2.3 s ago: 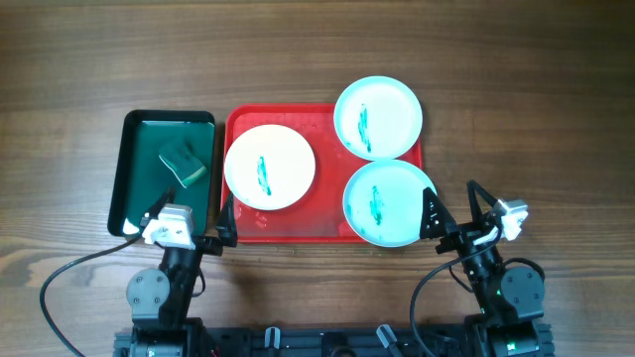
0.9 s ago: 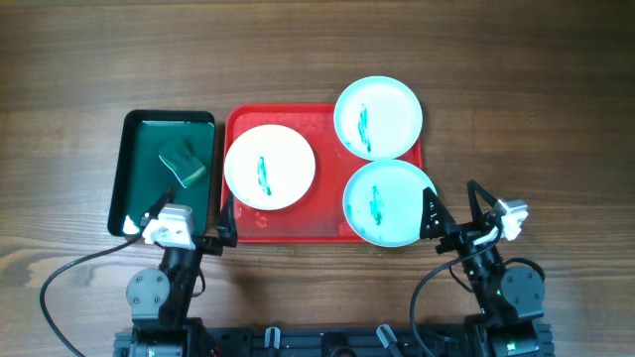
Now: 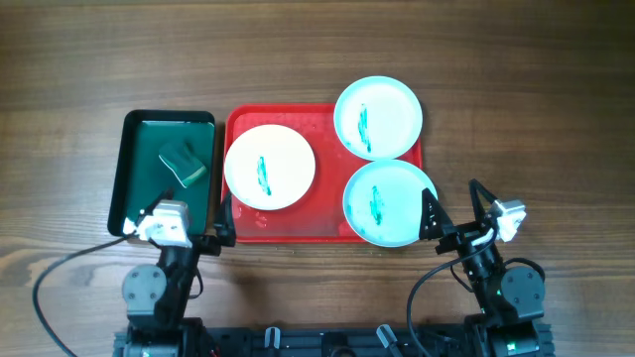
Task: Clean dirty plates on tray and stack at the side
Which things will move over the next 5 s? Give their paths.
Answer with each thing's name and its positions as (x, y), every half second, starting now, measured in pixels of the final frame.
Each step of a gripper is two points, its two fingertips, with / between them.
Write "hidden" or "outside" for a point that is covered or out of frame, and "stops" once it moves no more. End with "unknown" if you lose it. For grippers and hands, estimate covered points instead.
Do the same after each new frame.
robot's left gripper: (173, 187)/(225, 191) (158, 156)/(214, 155) (167, 143)/(221, 135) (195, 147)/(242, 137) (163, 160)/(211, 137) (122, 172)/(166, 139) (130, 170)/(170, 139) (137, 161)/(168, 137) (169, 148)/(188, 135) (178, 156)/(190, 149) (180, 160)/(189, 155)
robot's right gripper: (426, 190)/(470, 181) (430, 175)/(477, 162) (397, 129)/(442, 119) (378, 128)/(419, 127) (353, 135)/(387, 131) (311, 145)/(332, 141) (307, 156)/(315, 154) stops

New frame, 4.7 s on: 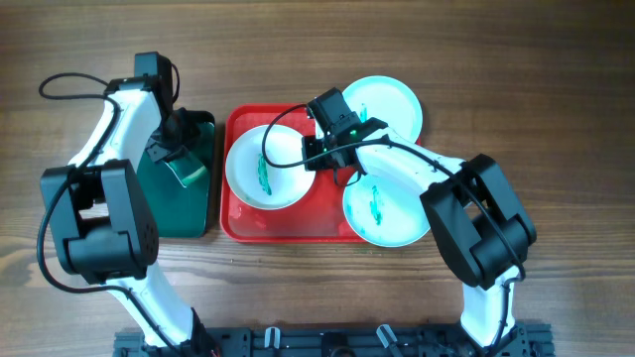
green sponge: (183, 163) (186, 165) (191, 166) (194, 168) (204, 156) (229, 159) (250, 174) (253, 187) (255, 197) (260, 171) (262, 189)
robot's left gripper: (179, 155)/(188, 150) (179, 164)/(194, 155) (186, 166)/(200, 158) (193, 162)/(193, 162) (195, 139)/(195, 139) (242, 148)/(242, 148) (253, 164)/(253, 164) (260, 180)/(260, 180) (272, 197)/(272, 197) (257, 159)/(257, 159) (281, 185)/(281, 185)

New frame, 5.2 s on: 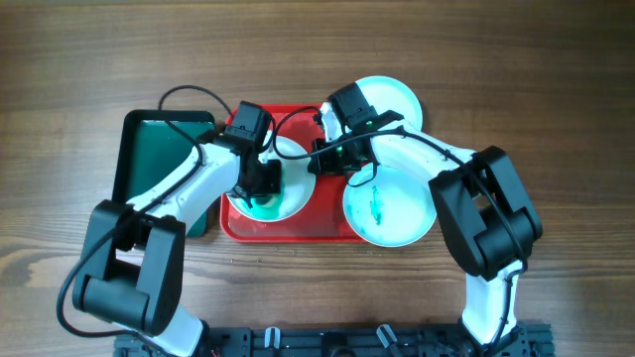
green sponge: (263, 196) (276, 188) (290, 179) (280, 178) (266, 178) (297, 194) hidden (280, 179) (304, 173) (284, 179) (313, 179)
white plate: (271, 178) (275, 176) (279, 173) (280, 173) (280, 175) (281, 174) (281, 170) (283, 179) (282, 177) (280, 183) (284, 176)
robot's left gripper: (265, 189)/(265, 189) (246, 163)/(246, 163) (289, 168)/(289, 168) (283, 160)/(284, 160) (255, 182)/(255, 182) (303, 183)/(303, 183) (272, 158)/(272, 158) (291, 186)/(291, 186) (297, 164)/(297, 164) (278, 184)/(278, 184) (310, 181)/(311, 181)
robot's right gripper: (312, 170)/(312, 170) (320, 175)/(320, 175) (322, 174)/(322, 174) (322, 174)/(322, 174) (322, 173)/(322, 173) (322, 173)/(322, 173) (322, 172)/(323, 172) (323, 175)/(323, 175) (324, 174)/(324, 174) (321, 179)/(322, 179) (324, 174)/(324, 174)

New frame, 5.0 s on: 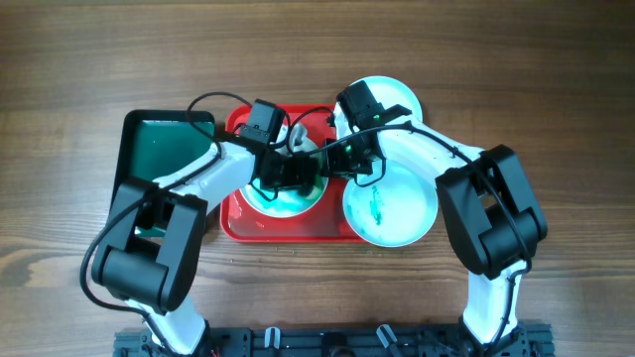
green sponge: (313, 179) (311, 179) (310, 178) (276, 164) (246, 146) (242, 139) stops
white plate: (284, 176) (283, 178) (283, 180) (283, 177) (290, 178) (310, 175) (328, 165) (328, 140) (331, 125) (320, 147) (316, 167)
robot's left gripper: (310, 181)/(311, 181) (258, 167)/(258, 167) (295, 199)/(295, 199) (286, 167)/(286, 167) (236, 128)/(236, 127) (238, 126)/(238, 126) stops
robot's right gripper: (324, 174)/(324, 174) (322, 175)/(322, 175) (322, 178)/(322, 178) (324, 173)/(325, 173) (326, 176)/(326, 176) (348, 165)/(349, 165) (368, 161)/(369, 161) (367, 146)/(367, 146) (368, 137)/(368, 137) (361, 146)/(362, 146) (344, 169)/(345, 169)

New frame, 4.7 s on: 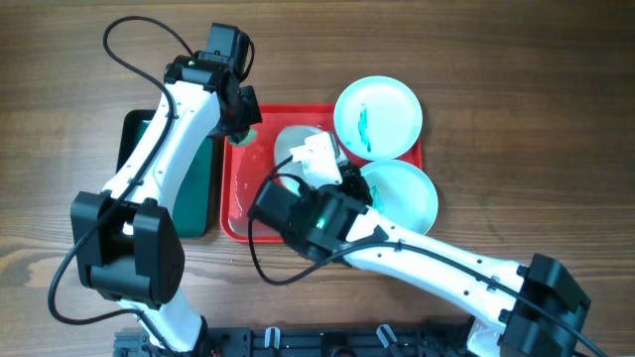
green sponge: (243, 135) (243, 134) (243, 134) (243, 134) (245, 134) (245, 134) (245, 134) (245, 134) (245, 134) (247, 135) (252, 144)
white plate: (313, 164) (317, 170) (430, 150) (479, 154) (477, 162) stops
light blue plate: (390, 202) (390, 202) (390, 202) (390, 202) (390, 202) (390, 202) (358, 196) (326, 189) (300, 185) (295, 181) (292, 179)
robot's right gripper: (349, 163)/(349, 163) (368, 155)/(368, 155) (486, 145)/(486, 145) (516, 179)/(516, 180) (499, 163)/(510, 172) (431, 193)/(445, 198) (432, 204)/(434, 205) (399, 205)/(399, 205) (345, 194)/(346, 195) (328, 181)/(344, 183) (329, 171)/(335, 171)

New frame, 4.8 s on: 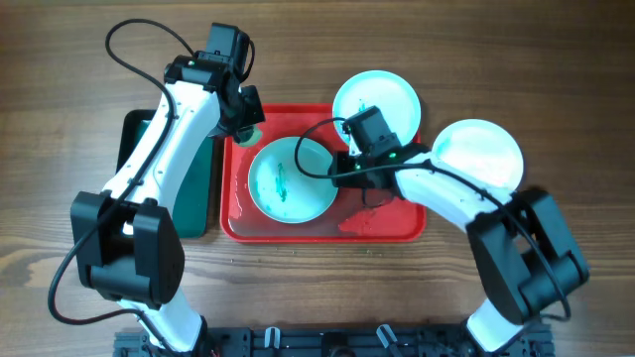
green sponge: (248, 135) (257, 158) (266, 182) (268, 179) (269, 173) (277, 181) (292, 196) (305, 193) (293, 176) (271, 186) (282, 206)
robot's left gripper: (244, 124)/(245, 124) (254, 127)/(254, 127) (263, 175)/(263, 175) (292, 185)/(292, 185) (290, 147)/(290, 147) (264, 179)/(264, 179) (300, 180)/(300, 180) (306, 191)/(306, 191) (294, 176)/(295, 176) (253, 184)/(253, 184) (288, 201)/(288, 201)
robot's right gripper: (330, 173)/(343, 174) (333, 173)/(333, 173) (333, 175)/(333, 175) (332, 175)/(332, 175) (332, 176)/(332, 176) (329, 179)/(329, 179) stops

